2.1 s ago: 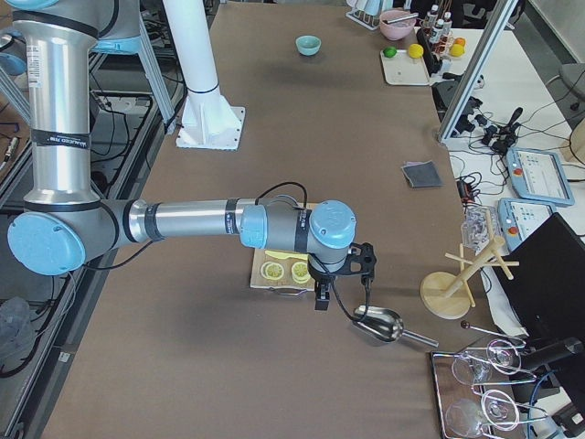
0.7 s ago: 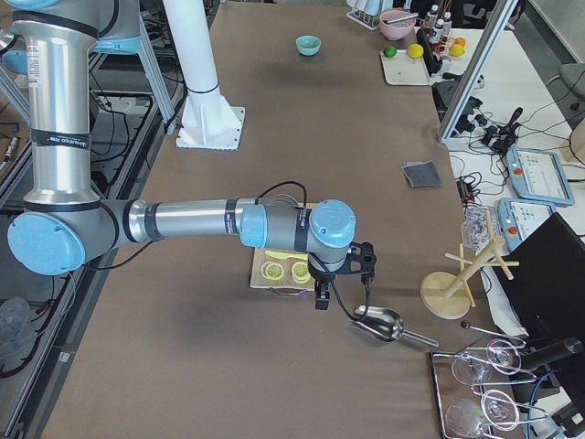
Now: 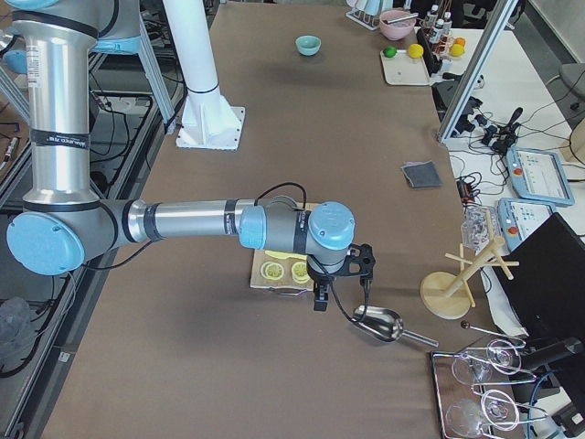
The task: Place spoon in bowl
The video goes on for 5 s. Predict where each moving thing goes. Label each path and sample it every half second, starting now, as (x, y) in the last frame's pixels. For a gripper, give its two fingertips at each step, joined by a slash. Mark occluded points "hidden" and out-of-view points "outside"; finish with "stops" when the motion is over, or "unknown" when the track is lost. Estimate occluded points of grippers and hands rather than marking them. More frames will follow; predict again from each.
robot's left gripper: outside outside outside outside outside outside/(337, 5) (333, 18)/(329, 23) (326, 28)/(323, 33) (316, 34)/(312, 39) (314, 37)/(310, 41) (314, 39)/(311, 42)

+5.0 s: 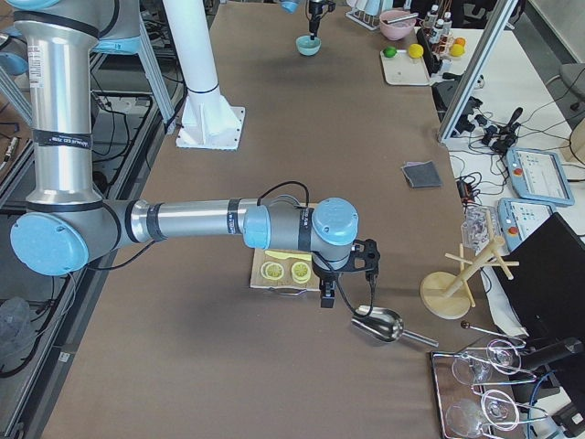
light green bowl: (308, 45) (310, 44) (312, 44) (318, 57) (327, 83) (335, 109) (328, 119) (324, 125) stops
robot's left gripper: (314, 39)/(311, 42) (311, 42)/(311, 43) (310, 43)/(310, 43) (323, 46)/(323, 46) (339, 79)/(339, 79) (334, 99)/(334, 100) (323, 116)/(323, 117) (324, 105)/(323, 111) (331, 87)/(331, 95) (339, 79)/(339, 87) (341, 78)/(340, 86)
robot's right gripper: (326, 267)/(326, 300) (325, 267)/(326, 300) (325, 267)/(325, 300) (328, 265)/(328, 297) (341, 249)/(346, 280) (342, 226)/(347, 254) (331, 204)/(333, 230) (324, 203)/(327, 228) (325, 212)/(327, 236) (325, 222)/(324, 245) (316, 231)/(315, 247)

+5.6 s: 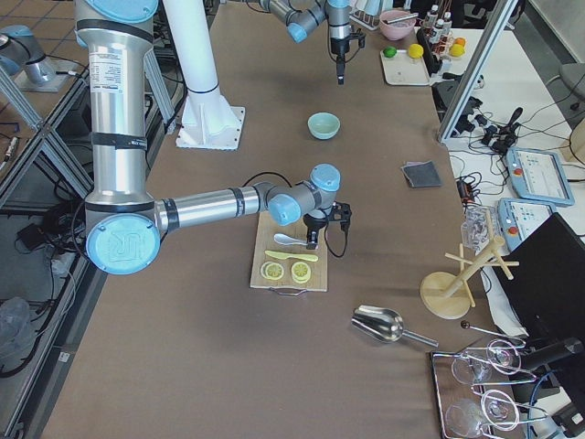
white spoon: (294, 241) (294, 241) (301, 221) (308, 200) (315, 178) (324, 150) (334, 120) (336, 113) (333, 119) (331, 124) (331, 124)
robot's left gripper: (341, 78)/(340, 86) (342, 77)/(341, 85) (342, 76)/(341, 84) (345, 73)/(344, 81) (357, 41)/(355, 49) (362, 12)/(363, 20) (358, 5)/(359, 12) stops
robot's right gripper: (309, 234)/(309, 249) (305, 239)/(305, 252) (304, 244)/(304, 247) (308, 222)/(308, 224) (329, 170)/(329, 172) (345, 122)/(345, 124) (347, 110)/(347, 112) (342, 116)/(342, 117) (335, 119)/(335, 120) (341, 108)/(342, 118) (352, 120)/(357, 139)

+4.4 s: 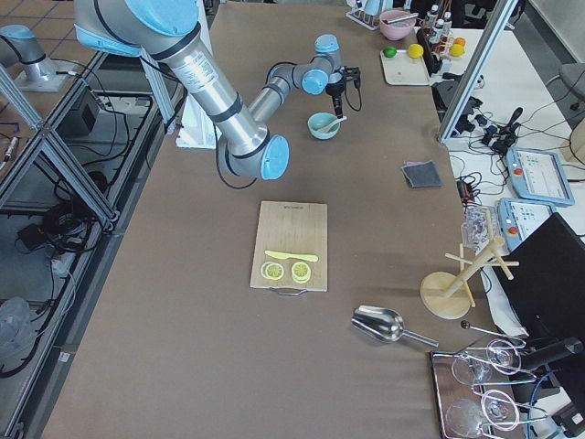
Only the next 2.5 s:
robot's left gripper: (357, 2)/(359, 9) (356, 2)/(356, 9) (354, 1)/(352, 10) (350, 2)/(348, 10) outside/(344, 0) outside
robot's right gripper: (339, 109)/(340, 118) (352, 116)/(356, 134) (352, 178)/(359, 201) (351, 243)/(360, 270) (337, 279)/(343, 311) (329, 285)/(334, 317)

